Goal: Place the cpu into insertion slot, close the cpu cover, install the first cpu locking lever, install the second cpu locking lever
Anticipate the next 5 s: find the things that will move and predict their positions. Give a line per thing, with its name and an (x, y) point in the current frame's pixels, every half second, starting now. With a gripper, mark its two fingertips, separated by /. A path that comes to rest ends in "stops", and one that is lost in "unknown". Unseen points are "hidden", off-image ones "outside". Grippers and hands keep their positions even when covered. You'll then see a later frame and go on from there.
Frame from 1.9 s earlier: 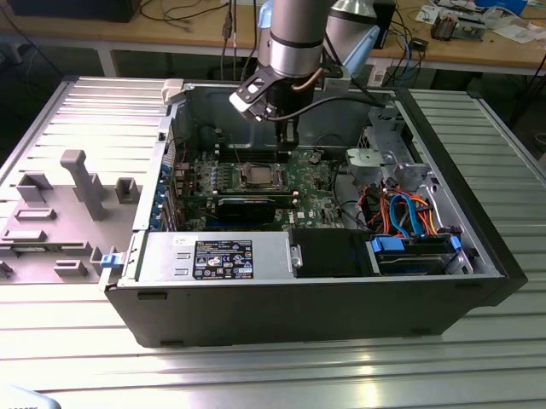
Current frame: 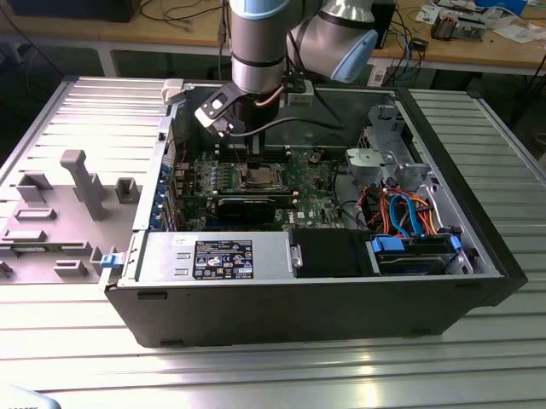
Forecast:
gripper: (254, 174)/(254, 174) (254, 180)/(254, 179) (256, 181)/(256, 181) (262, 175)/(262, 175) (262, 168)/(262, 168) (263, 163)/(263, 163) stops

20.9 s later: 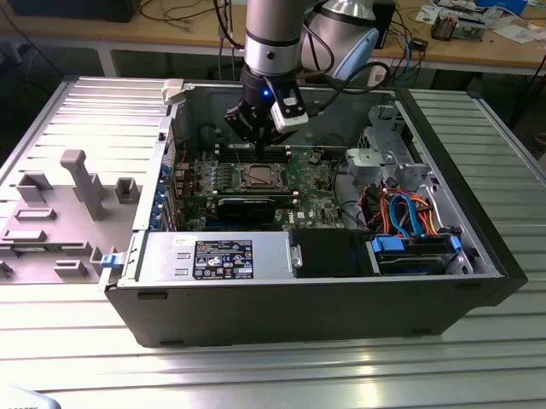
gripper: (260, 165)/(260, 165) (260, 165)/(260, 165) (260, 166)/(260, 166) (260, 166)/(260, 166) (260, 166)/(260, 166) (260, 165)/(260, 165) (259, 165)/(259, 165) (251, 165)/(251, 165) (244, 165)/(244, 165) (240, 164)/(239, 164) (238, 160)/(238, 160)

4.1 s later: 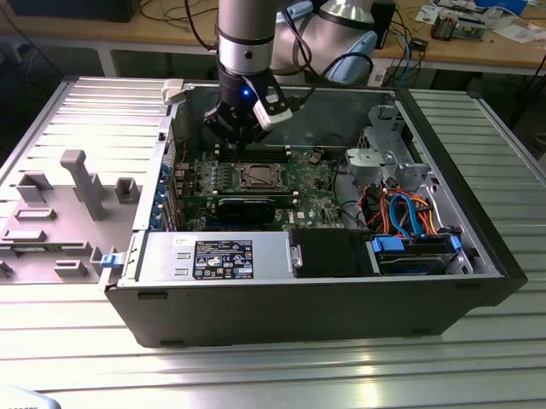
gripper: (243, 165)/(242, 165) (239, 163)/(239, 163) (237, 160)/(237, 160) (230, 159)/(230, 159) (227, 157)/(227, 157) (227, 153)/(227, 153) (227, 149)/(227, 149) stops

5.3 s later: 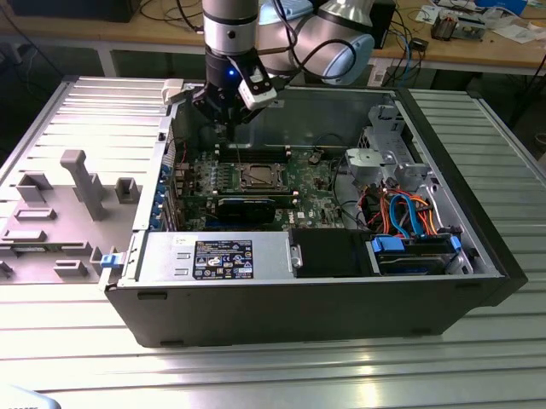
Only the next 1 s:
second metal cpu locking lever: (238, 151) (248, 154) (256, 156)
gripper: (233, 146)/(232, 146) (236, 146)/(236, 146) (247, 148)/(247, 148)

